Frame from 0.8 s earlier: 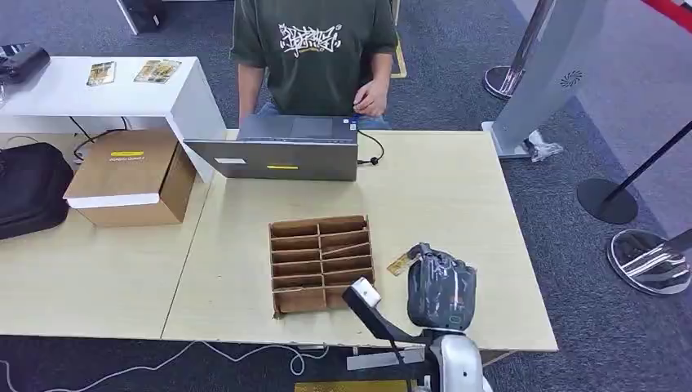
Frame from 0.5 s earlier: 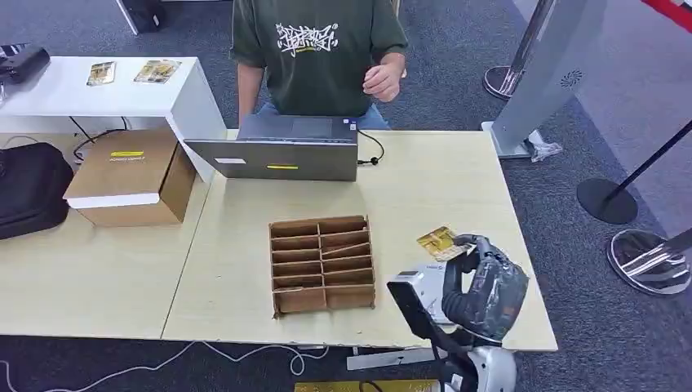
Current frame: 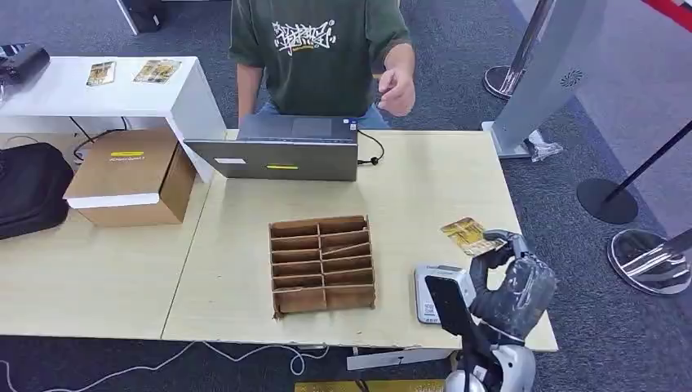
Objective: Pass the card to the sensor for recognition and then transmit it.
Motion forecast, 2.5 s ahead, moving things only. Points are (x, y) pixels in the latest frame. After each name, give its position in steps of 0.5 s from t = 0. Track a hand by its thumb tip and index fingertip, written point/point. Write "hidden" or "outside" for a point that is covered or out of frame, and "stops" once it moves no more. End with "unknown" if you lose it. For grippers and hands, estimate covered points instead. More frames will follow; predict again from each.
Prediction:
gold printed card: (470, 236) (447, 167) (390, 126) (329, 100) (264, 84) (199, 68)
robot hand: (488, 252) (463, 181) (405, 130) (374, 115) (362, 124) (350, 133)
human hand: (381, 89)/(378, 105) (402, 95)/(403, 134) (367, 81)/(372, 114) (322, 68)/(323, 95) (269, 58)/(262, 78) (216, 48)/(200, 60)

